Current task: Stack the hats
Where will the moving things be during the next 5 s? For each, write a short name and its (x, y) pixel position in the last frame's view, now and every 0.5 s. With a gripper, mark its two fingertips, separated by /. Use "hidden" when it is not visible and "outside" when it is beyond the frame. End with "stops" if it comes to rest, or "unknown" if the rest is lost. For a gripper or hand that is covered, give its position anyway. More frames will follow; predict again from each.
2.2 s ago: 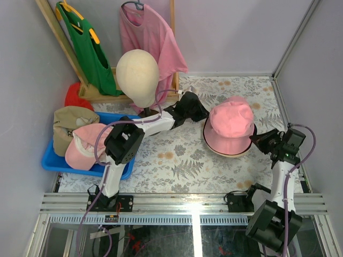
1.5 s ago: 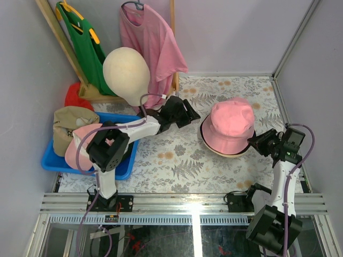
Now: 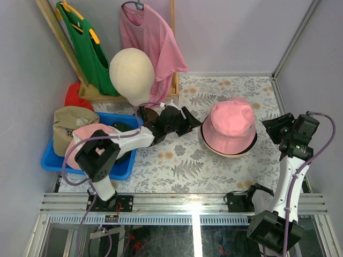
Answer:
pink bucket hat: (230, 126) (230, 126) (231, 125) (232, 123) (233, 118) (234, 113) (235, 101) (234, 95) stops
black bucket hat: (229, 130) (229, 130) (230, 130) (232, 128) (232, 123) (233, 117) (234, 106) (234, 100) stops
cream bucket hat: (228, 133) (229, 133) (230, 133) (232, 130) (232, 125) (233, 119) (234, 108) (234, 102) stops
left gripper: (202, 124)/(191, 131) (203, 128)/(193, 134) (212, 136)/(202, 141) (219, 143)/(209, 147) (222, 138)/(213, 142) (224, 132)/(217, 136) (225, 120)/(219, 125) (222, 113)/(215, 118) (218, 107)/(208, 113) (215, 98)/(205, 105) (216, 91)/(205, 99)
right gripper: (262, 122)/(266, 130) (260, 118)/(264, 126) (259, 116)/(262, 125) (256, 118)/(259, 126) (256, 117)/(258, 125) (256, 113)/(258, 121) (257, 100)/(259, 107) (257, 92)/(259, 100) (262, 89)/(265, 96) (260, 97)/(264, 104) (252, 108)/(256, 115)

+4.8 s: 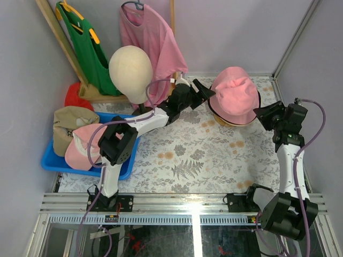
left gripper: (215, 93)/(205, 101) (216, 87)/(206, 96) (216, 84)/(208, 93) (216, 82)/(209, 89) (216, 80)/(211, 86) (216, 82)/(214, 84) (212, 92)/(209, 95) (211, 92)/(209, 95) (214, 86)/(209, 92) stops
right gripper: (253, 110)/(257, 117) (249, 105)/(254, 111) (250, 100)/(254, 105) (253, 94)/(256, 97) (256, 89)/(257, 91) (258, 87)/(260, 90) (265, 95)/(267, 100) (261, 102)/(264, 107) (261, 103)/(264, 109) stops

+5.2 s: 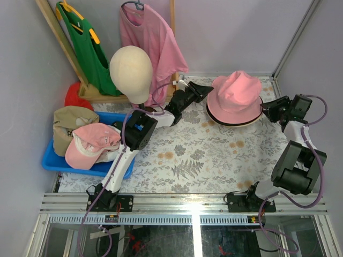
left gripper: (214, 87)/(212, 90) (214, 87)/(212, 90) (216, 88)/(213, 91) (214, 92)/(212, 95) (212, 95)/(210, 98) (208, 93)/(205, 98) (212, 83)/(209, 88) (213, 83)/(209, 89) (214, 87)/(210, 92) (214, 90)/(211, 92) (212, 92)/(208, 96)
right gripper: (260, 104)/(263, 111) (259, 104)/(261, 111) (259, 105)/(261, 109) (259, 107)/(260, 109) (259, 108)/(260, 110) (260, 108)/(261, 110) (262, 104)/(263, 106) stops

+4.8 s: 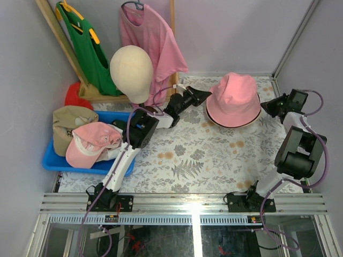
pink bucket hat: (234, 100) (234, 100) (234, 100) (234, 100) (234, 100) (234, 100) (234, 100) (236, 97) (235, 88) (233, 78) (234, 79)
black bucket hat: (234, 104) (234, 104) (234, 104) (235, 104) (235, 104) (235, 104) (235, 104) (236, 100) (234, 93) (233, 82) (234, 83)
cream bucket hat: (234, 105) (234, 105) (234, 105) (235, 105) (235, 105) (235, 105) (235, 105) (235, 102) (233, 95) (233, 84) (234, 85)
left gripper: (212, 93)/(210, 95) (211, 92)/(207, 97) (210, 91)/(205, 98) (209, 90)/(202, 99) (202, 105)/(196, 114) (196, 120)/(190, 129) (190, 135)/(184, 144) (179, 133)/(175, 143) (175, 134)/(172, 144) (172, 133)/(170, 144) (165, 131)/(165, 142)
right gripper: (260, 103)/(261, 105) (263, 101)/(265, 104) (267, 99)/(269, 103) (270, 97)/(273, 102) (251, 110)/(254, 114) (230, 124)/(234, 127) (210, 137)/(214, 140) (213, 128)/(213, 133) (220, 118)/(223, 122) (222, 105)/(224, 108) (223, 100)/(227, 106)

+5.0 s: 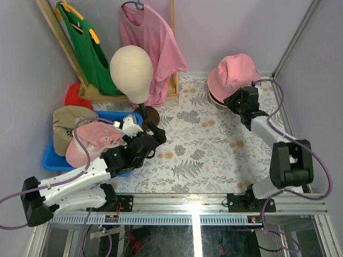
mannequin head on stand: (135, 83) (135, 83) (135, 83) (135, 83) (135, 83) (134, 83) (134, 83) (148, 86) (167, 90) (184, 88) (188, 90)
left gripper: (165, 131)/(165, 141) (134, 126)/(143, 137) (121, 119)/(132, 131) (124, 114)/(128, 126) (127, 109)/(125, 122) (126, 109)/(123, 123) (124, 111)/(120, 127) (123, 113)/(119, 130) (123, 116)/(120, 132) (118, 121)/(118, 136) (120, 126)/(118, 141)
right gripper: (223, 100)/(227, 105) (200, 104)/(206, 109) (175, 103)/(182, 110) (158, 104)/(163, 113) (141, 105)/(144, 115) (137, 106)/(139, 115) (137, 106)/(139, 114) (150, 110)/(153, 118) (167, 115)/(170, 123) (179, 115)/(184, 121) (181, 116)/(186, 122)

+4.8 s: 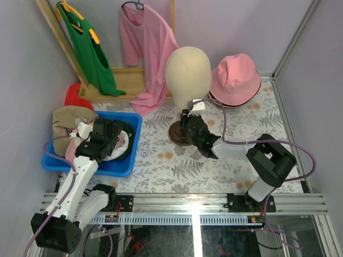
pink baseball cap: (92, 144) (92, 144) (92, 144) (92, 144) (92, 144) (93, 144) (97, 141) (103, 139) (112, 126) (120, 105) (123, 86)
left gripper: (119, 124)/(118, 139) (122, 130)/(119, 145) (123, 130)/(120, 144) (123, 129)/(120, 142) (122, 131)/(120, 141) (122, 135)/(121, 139) (120, 129)/(119, 133) (117, 120)/(116, 124) (111, 105)/(110, 108) (109, 85)/(108, 89) (113, 66)/(111, 70)
right gripper: (181, 115)/(186, 122) (182, 117)/(187, 122) (182, 117)/(188, 123) (182, 117)/(188, 123) (182, 117)/(187, 123) (182, 118)/(188, 122) (183, 120)/(191, 119) (187, 125)/(195, 121) (187, 135)/(196, 128) (177, 141)/(187, 133) (161, 141)/(173, 135)

